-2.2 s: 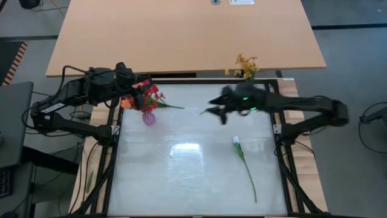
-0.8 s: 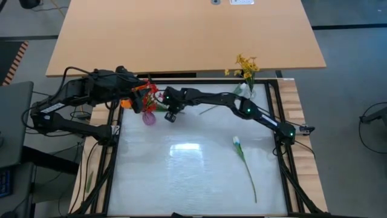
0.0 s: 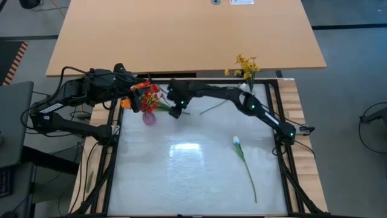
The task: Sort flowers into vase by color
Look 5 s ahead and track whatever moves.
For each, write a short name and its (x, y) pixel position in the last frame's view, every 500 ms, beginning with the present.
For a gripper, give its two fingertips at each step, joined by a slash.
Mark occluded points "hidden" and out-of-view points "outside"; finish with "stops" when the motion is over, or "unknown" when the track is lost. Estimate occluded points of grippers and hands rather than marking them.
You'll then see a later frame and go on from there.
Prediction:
yellow flower bunch with long leaves: (158, 104) (158, 104) (159, 98) (173, 74) (199, 40) (262, 47) (273, 56) (270, 56) (265, 61) (264, 64) (264, 64)
yellow flower sprig: (246, 70) (246, 70) (246, 70) (246, 70) (246, 70) (246, 70) (246, 70) (246, 70) (244, 74) (244, 77) (244, 80)
robot's right gripper: (173, 114)/(176, 110) (169, 113)/(172, 107) (169, 113)/(169, 112) (182, 83)/(182, 83) (208, 59)/(209, 58) (250, 67)/(250, 67) (260, 71)/(261, 71) (258, 71)/(258, 71) (253, 74)/(254, 74) (255, 80)/(257, 80) (250, 81)/(256, 80)

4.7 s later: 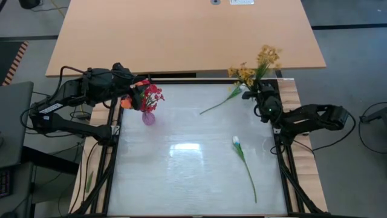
white tulip: (245, 163) (245, 163) (245, 163) (245, 163) (245, 163) (245, 164) (247, 166) (245, 104) (262, 67) (270, 55) (261, 61)
yellow flower sprig: (244, 78) (244, 82) (243, 87) stops
robot's left gripper: (147, 77)/(150, 83) (147, 77)/(150, 83) (147, 77)/(150, 83) (150, 78)/(154, 84) (161, 82)/(163, 89) (159, 84)/(161, 91) (159, 85)/(161, 91) (159, 81)/(161, 88) (161, 72)/(163, 79) stops
robot's right gripper: (253, 80)/(256, 80) (250, 81)/(259, 80) (257, 79)/(267, 77) (242, 114)/(249, 107) (224, 163)/(227, 157) (242, 168)/(247, 164) (244, 166)/(246, 164) (227, 120)/(227, 120) (275, 49)/(275, 49) (265, 57)/(265, 57) (259, 64)/(259, 64)

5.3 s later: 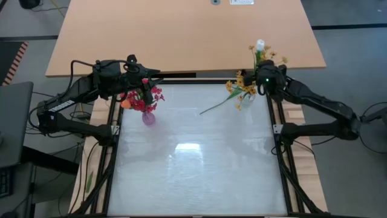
yellow flower bunch with long leaves: (262, 64) (257, 64) (253, 65) (251, 65) (249, 65) (248, 66) (248, 66) (248, 66) (249, 68) stops
white tulip: (258, 62) (255, 67) (253, 70) (256, 69) (260, 67) (262, 67) (262, 68) (262, 68) (263, 69) stops
robot's left gripper: (160, 71)/(163, 77) (160, 72)/(163, 78) (160, 72)/(163, 78) (160, 73)/(163, 79) (160, 73)/(163, 79) (160, 73)/(163, 79) (161, 74)/(164, 80) (160, 77)/(163, 83) (159, 79)/(162, 85) (159, 80)/(161, 86) (162, 78)/(164, 84)
robot's right gripper: (257, 66)/(257, 66) (255, 72)/(256, 72) (254, 76)/(255, 76) (252, 77)/(257, 76) (253, 77)/(262, 75) (258, 61)/(267, 62) (253, 30)/(262, 30) (238, 34)/(240, 33) (242, 52)/(242, 52) (243, 61)/(244, 61) (244, 45)/(244, 45)

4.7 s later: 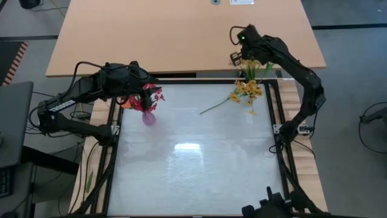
robot's left gripper: (159, 80)/(161, 87) (170, 78)/(172, 84) (207, 82)/(209, 88) (211, 102)/(214, 107) (190, 112)/(193, 117) (187, 128)/(189, 133) (212, 126)/(214, 131) (219, 108)/(221, 112) (214, 106)/(217, 111) stops
robot's right gripper: (245, 53)/(246, 52) (240, 53)/(241, 53) (237, 84)/(238, 83) (250, 91)/(250, 91) (253, 88)/(254, 88) (257, 81)/(258, 81) (254, 88)/(255, 88) (254, 90)/(254, 89) (254, 90)/(254, 89) (253, 91)/(253, 90) (251, 93)/(252, 93)

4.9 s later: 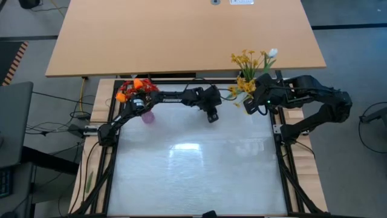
blue and white tulip: (226, 99) (225, 99) (225, 99) (225, 99) (225, 99) (225, 99) (225, 100) (225, 98) (224, 90) (222, 82) (219, 74)
yellow flower sprig: (245, 90) (245, 90) (245, 89) (244, 89) (244, 93) (245, 93) (245, 94) (246, 95) (247, 95) stops
robot's left gripper: (214, 107)/(216, 111) (216, 107)/(216, 107) (216, 104)/(218, 108) (226, 102)/(227, 104) (221, 81)/(223, 85) (173, 59)/(175, 63) (140, 57)/(144, 60) (141, 61)/(145, 65) (138, 63)/(142, 67) (138, 61)/(141, 64) (151, 62)/(154, 66)
robot's right gripper: (251, 93)/(252, 92) (251, 94)/(252, 94) (251, 95)/(251, 94) (244, 96)/(245, 95) (243, 80)/(243, 79) (216, 83)/(216, 83) (220, 100)/(220, 96) (222, 105)/(221, 101) (220, 108)/(220, 108) (198, 92)/(198, 92) (204, 73)/(204, 73)

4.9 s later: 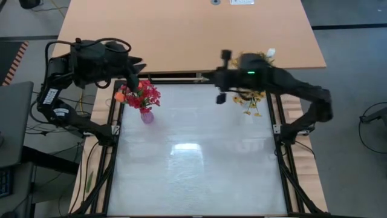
blue and white tulip: (221, 75) (208, 72) (204, 72) (200, 77) (198, 75) (193, 81) (195, 78) (193, 69) (207, 61) (215, 62) (220, 70)
robot's left gripper: (142, 60)/(145, 64) (187, 86)/(187, 88) (191, 93)/(192, 95) (187, 90)/(188, 92) (188, 91)/(189, 93) (193, 99)/(195, 101) (193, 100)/(193, 100) (183, 80)/(183, 80) (188, 70)/(188, 70) (192, 75)/(192, 75) (195, 78)/(195, 78)
robot's right gripper: (200, 76)/(200, 76) (205, 76)/(205, 75) (199, 78)/(199, 78) (197, 82)/(197, 82) (195, 82)/(195, 81) (190, 85)/(190, 85) (191, 85)/(191, 84) (202, 93)/(203, 86) (196, 94)/(194, 86) (200, 69)/(199, 61) (201, 75)/(199, 67)

